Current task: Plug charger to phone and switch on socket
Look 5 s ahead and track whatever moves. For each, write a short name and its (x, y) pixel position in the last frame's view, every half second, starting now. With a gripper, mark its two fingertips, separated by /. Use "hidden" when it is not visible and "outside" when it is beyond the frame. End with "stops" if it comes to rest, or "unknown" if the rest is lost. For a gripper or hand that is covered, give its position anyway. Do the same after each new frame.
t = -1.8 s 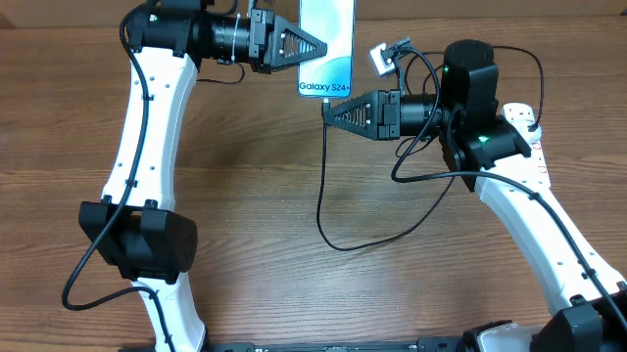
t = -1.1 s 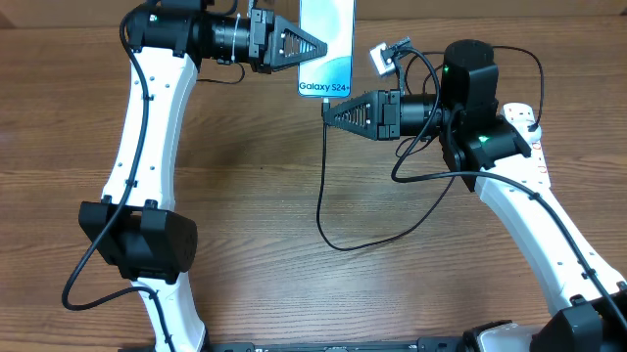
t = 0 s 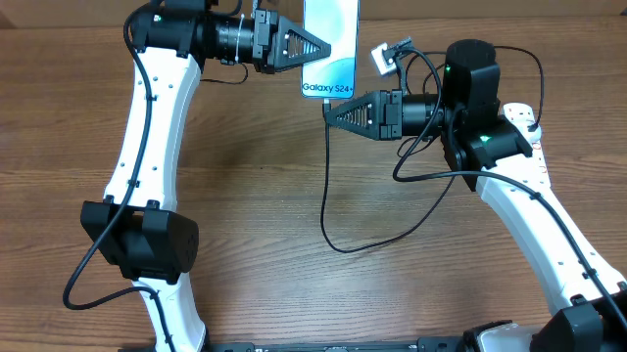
Galaxy S24+ smartphone: (330, 45) (329, 44) (329, 43) (317, 41) (286, 51) (276, 56) stops
black charger cable: (433, 148) (432, 148) (431, 147) (430, 151) (448, 169) (456, 176) stops
robot's left gripper: (328, 50)/(329, 49) (328, 49)/(329, 49) (328, 48)/(328, 48) (313, 46)/(313, 46) (280, 63)/(281, 63) (277, 67)/(278, 66) stops
robot's right gripper: (329, 117)/(329, 117) (330, 117)/(330, 117) (324, 114)/(324, 114) (333, 121)/(333, 121) (371, 179)/(371, 179) (384, 195)/(390, 196) (382, 194)/(398, 197) (375, 191)/(387, 194) (373, 187)/(377, 188) stops

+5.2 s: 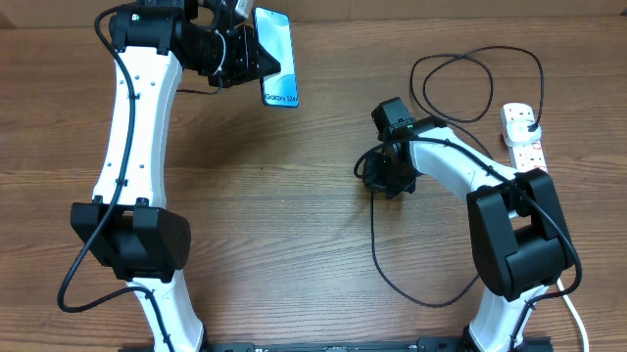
Galaxy S24+ smartphone: (276, 58) (276, 58) (276, 58) (280, 49) (309, 28) (331, 39) (335, 41) (335, 42) stops
black charger cable: (454, 174) (454, 174) (454, 174) (452, 175) (442, 161) (438, 153) (436, 150) stops
robot's left gripper: (277, 68)/(278, 68) (277, 68)/(278, 68) (277, 68)/(278, 68) (282, 59)/(282, 59) (308, 33)/(308, 33) (330, 43)/(330, 42) (331, 44)/(331, 44) (331, 44)/(331, 44) (335, 48)/(335, 48) stops
robot's right gripper: (373, 189)/(377, 191) (373, 191)/(377, 192) (373, 192)/(377, 193) (366, 198)/(366, 198) (340, 167)/(340, 167) (335, 140)/(335, 140) (332, 123)/(332, 123) stops

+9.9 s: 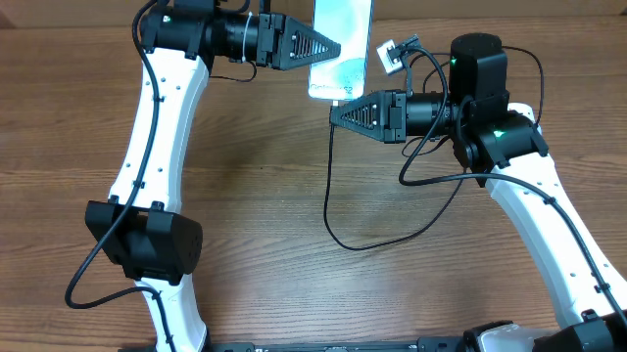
Galaxy S24+ smartphone: (340, 45) (340, 45) (340, 45) (340, 45) (340, 45) (340, 45) (339, 45) (341, 48) (346, 52) (354, 57) (347, 53)
robot's left gripper: (339, 49)/(339, 49) (339, 49)/(339, 49) (339, 50)/(339, 50) (339, 50)/(339, 50) (339, 50)/(339, 50) (339, 50)/(339, 50) (338, 50)/(338, 50) (338, 51)/(338, 51) (340, 55)/(340, 55) (350, 61)/(350, 61) (343, 58)/(343, 58)
robot's right gripper: (334, 117)/(334, 117) (334, 117)/(334, 117) (335, 116)/(335, 116) (334, 115)/(334, 115) (334, 117)/(334, 117) (334, 116)/(334, 116) (334, 115)/(334, 115) (333, 117)/(333, 117) (333, 123)/(333, 123) (338, 136)/(338, 136) (358, 128)/(358, 128)

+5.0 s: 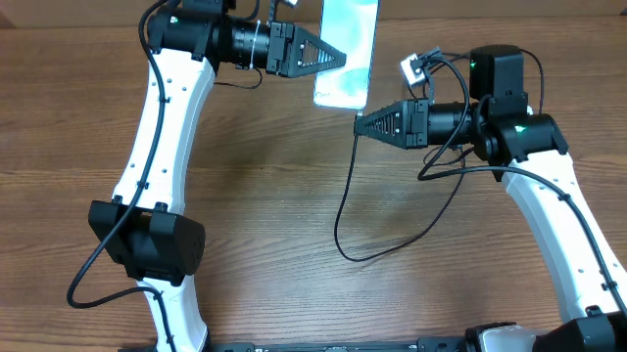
Galaxy S24+ smartphone: (347, 53) (347, 53) (337, 49) (318, 45) stops
black charger cable: (439, 152) (435, 154) (443, 165) (458, 184) stops
robot's left gripper: (343, 58)/(343, 58) (343, 58)/(343, 58) (330, 54)/(330, 53) (316, 50)/(316, 50) (316, 50)/(316, 50) (316, 51)/(316, 50) stops
robot's right gripper: (358, 128)/(358, 128) (336, 138)/(336, 138) (364, 165)/(364, 165) (381, 222)/(381, 222) (382, 217)/(406, 222) (372, 217)/(414, 227) (373, 217)/(416, 226) (362, 223)/(388, 225) (368, 223)/(383, 224) (365, 224)/(378, 224) (372, 222)/(376, 223)

